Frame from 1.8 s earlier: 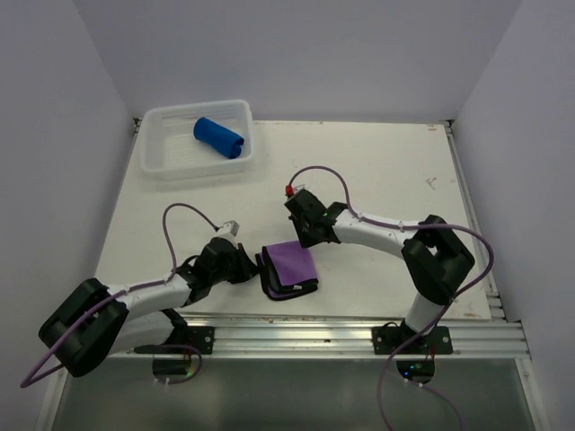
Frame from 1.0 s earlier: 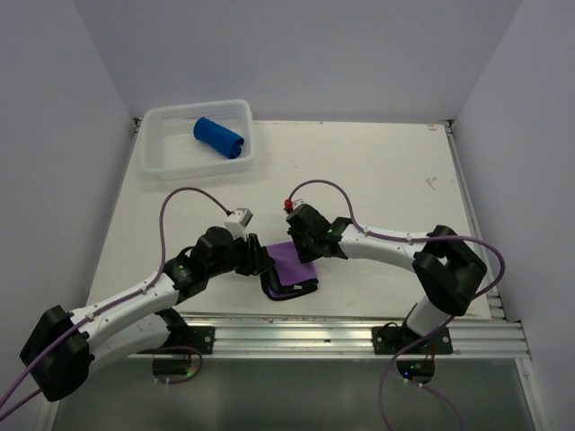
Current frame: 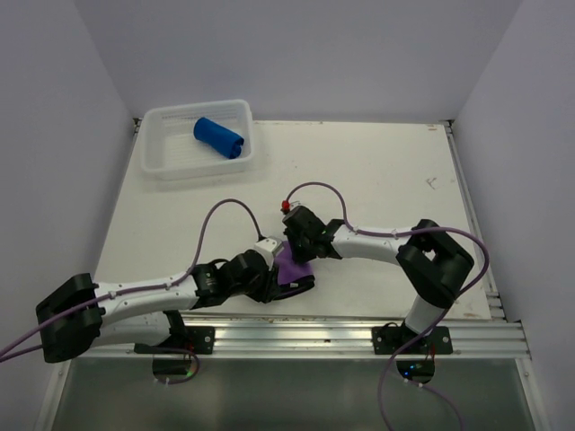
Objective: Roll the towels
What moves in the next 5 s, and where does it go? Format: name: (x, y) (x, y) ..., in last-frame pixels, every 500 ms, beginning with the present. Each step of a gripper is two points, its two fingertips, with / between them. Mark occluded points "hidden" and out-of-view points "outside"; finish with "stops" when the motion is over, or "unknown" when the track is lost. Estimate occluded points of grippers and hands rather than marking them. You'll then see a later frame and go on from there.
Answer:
robot's left gripper: (273, 288)/(280, 291) (276, 288)/(276, 288) (273, 290)/(273, 290) (265, 298)/(265, 298) (265, 302)/(266, 302) (261, 301)/(267, 303) (267, 276)/(274, 278) (278, 259)/(286, 262) (299, 238)/(308, 241) (301, 243)/(312, 247) (301, 245)/(309, 247)
robot's right gripper: (294, 258)/(297, 257) (294, 258)/(296, 257) (293, 257)/(295, 256) (292, 257)/(294, 256) (290, 259)/(296, 256) (298, 254)/(304, 253) (304, 277)/(306, 277) (305, 280)/(310, 279) (326, 278)/(333, 279) (327, 284)/(333, 285) (321, 284)/(328, 285)

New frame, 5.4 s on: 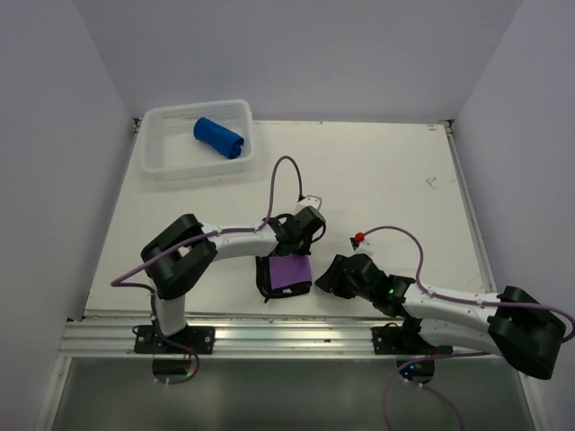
purple towel with black trim: (283, 271) (282, 270) (282, 270) (282, 270) (280, 270) (278, 268) (279, 266) (273, 270) (269, 276) (266, 280) (263, 282)
robot's left gripper: (303, 246)/(303, 246) (303, 246)/(303, 246) (303, 246)/(303, 246) (303, 245)/(303, 245) (299, 243)/(299, 243) (296, 237)/(296, 237) (299, 238)/(299, 238) (285, 245)/(285, 245) (275, 251)/(275, 251) (267, 256)/(267, 256) (264, 254)/(264, 254)
robot's right gripper: (316, 282)/(325, 285) (309, 280)/(318, 284) (303, 279)/(313, 284) (302, 283)/(307, 285) (304, 283)/(305, 283) (297, 280)/(298, 280) (300, 281)/(301, 280) (295, 285)/(295, 284) (292, 290)/(292, 289) (291, 293)/(292, 291) (282, 302)/(290, 293)

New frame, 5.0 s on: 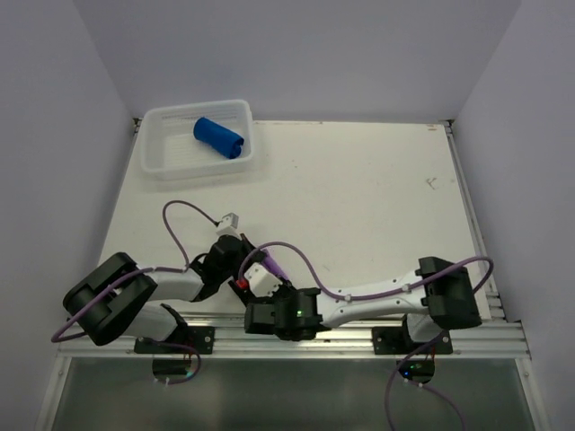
purple towel with black trim: (263, 282) (261, 286) (261, 286) (261, 287) (256, 289) (254, 291) (256, 291) (258, 290) stops
robot's left gripper: (264, 254)/(264, 254) (262, 255)/(262, 255) (261, 256)/(261, 256) (260, 257)/(260, 257) (254, 258)/(260, 256) (255, 261)/(268, 258) (263, 269)/(273, 267) (271, 268)/(272, 268) stops
robot's right gripper: (282, 302)/(291, 292) (291, 269)/(294, 268) (284, 280)/(288, 279) (286, 286)/(289, 286) (280, 291)/(283, 290) (281, 292)/(284, 291) (283, 293)/(286, 292) (285, 295)/(288, 294) (288, 290)/(297, 288) (283, 283)/(294, 284) (280, 288)/(287, 289)

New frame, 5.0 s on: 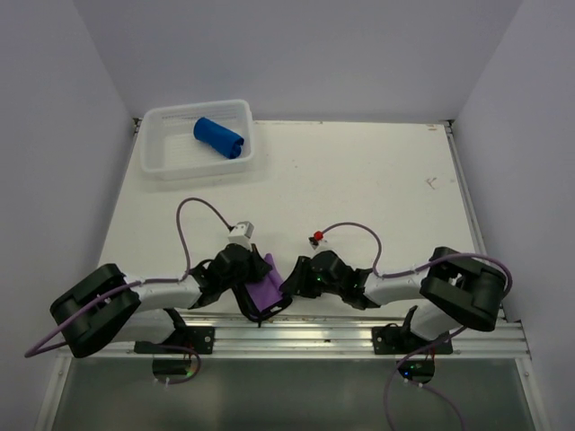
robot's left gripper: (270, 266)/(270, 266) (267, 266)/(267, 266) (267, 264)/(268, 263) (268, 245)/(281, 242) (275, 257)/(289, 254) (276, 263)/(291, 261) (276, 267)/(286, 266) (272, 274)/(278, 274) (261, 257)/(278, 255) (260, 249)/(276, 247) (265, 254)/(279, 252)

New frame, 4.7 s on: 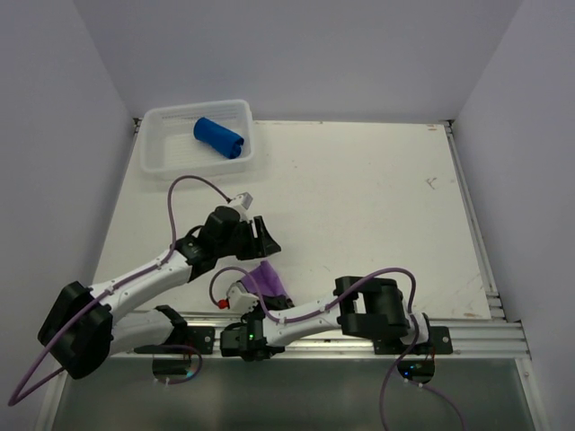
purple towel with black trim: (264, 293) (264, 294) (265, 297) (268, 298) (267, 298) (266, 298) (266, 298) (266, 298) (265, 298) (264, 290) (263, 280)
robot's left gripper: (264, 250)/(279, 248) (267, 256)/(279, 254) (279, 280)/(285, 279) (276, 289)/(280, 287) (275, 288)/(279, 287) (274, 289)/(277, 288) (273, 289)/(276, 288) (273, 289)/(275, 288) (271, 289)/(274, 288) (266, 250)/(271, 249) (270, 241)/(275, 240)
robot's right gripper: (281, 296)/(281, 296) (281, 298)/(281, 298) (281, 301)/(281, 300) (281, 301)/(283, 299) (290, 303)/(295, 297) (291, 295)/(300, 291) (278, 299)/(289, 297) (279, 305)/(287, 304) (281, 307)/(284, 306) (283, 297)/(285, 296) (281, 284)/(284, 283)

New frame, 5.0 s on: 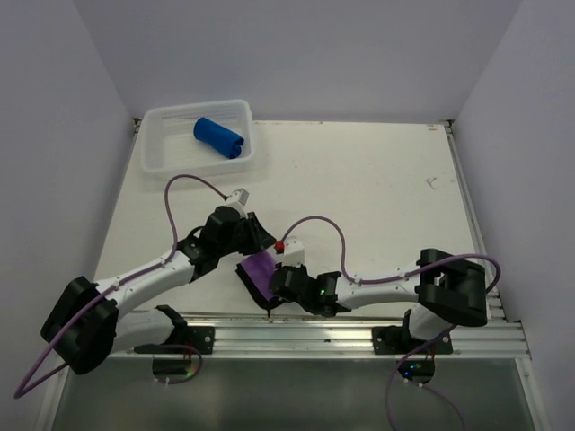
robot's left gripper: (270, 241)/(275, 240) (261, 246)/(275, 243) (258, 250)/(272, 248) (256, 255)/(269, 253) (255, 257)/(267, 256) (254, 260)/(261, 260) (256, 263)/(256, 263) (256, 260)/(256, 260) (258, 261)/(258, 261) (257, 258)/(257, 258) (256, 256)/(256, 256)
robot's right gripper: (281, 283)/(284, 282) (279, 284)/(282, 282) (279, 284)/(282, 283) (278, 284)/(281, 283) (271, 289)/(274, 288) (268, 292)/(271, 290) (272, 291)/(274, 289) (271, 293)/(273, 291) (271, 298)/(273, 295) (266, 311)/(273, 302) (277, 284)/(286, 279)

